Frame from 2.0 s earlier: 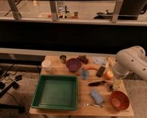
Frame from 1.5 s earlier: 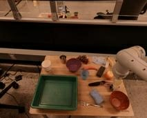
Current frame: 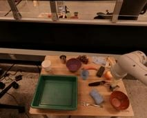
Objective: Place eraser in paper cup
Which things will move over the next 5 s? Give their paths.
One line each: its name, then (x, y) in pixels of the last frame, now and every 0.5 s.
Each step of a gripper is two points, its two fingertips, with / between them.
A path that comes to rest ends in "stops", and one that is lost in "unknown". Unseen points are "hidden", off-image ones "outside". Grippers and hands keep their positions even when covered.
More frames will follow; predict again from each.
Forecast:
robot's right gripper: (112, 84)/(105, 68) (112, 82)/(102, 67) (109, 79)/(98, 67) (107, 78)/(95, 68) (104, 76)/(92, 67) (104, 75)/(92, 66) (104, 75)/(92, 66) (103, 75)/(92, 67) (103, 75)/(92, 66) (103, 74)/(91, 66) (103, 74)/(91, 66)

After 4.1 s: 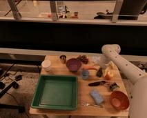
dark rectangular eraser: (101, 72) (101, 72) (101, 72) (101, 72) (101, 72) (99, 71) (99, 70) (98, 68) (98, 67) (92, 66) (85, 65)
robot's right gripper: (103, 75)/(92, 66) (103, 74)/(91, 66) (103, 74)/(92, 66) (104, 73)/(93, 66) (105, 74)/(94, 66) (102, 73)/(95, 68) (101, 72)/(96, 69) (100, 71)/(95, 68) (101, 67)/(95, 63) (97, 63)/(92, 60) (85, 64)/(82, 62)

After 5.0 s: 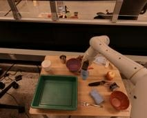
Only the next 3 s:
dark rectangular eraser: (85, 65) (79, 65) (73, 64) (70, 64) (70, 64) (68, 63) (62, 62)
robot's right gripper: (85, 64)/(82, 62) (75, 63)/(72, 63) (69, 62)/(66, 62) (69, 62)/(66, 62) (69, 62)/(66, 62) (69, 62)/(66, 61) (61, 60)/(58, 60)

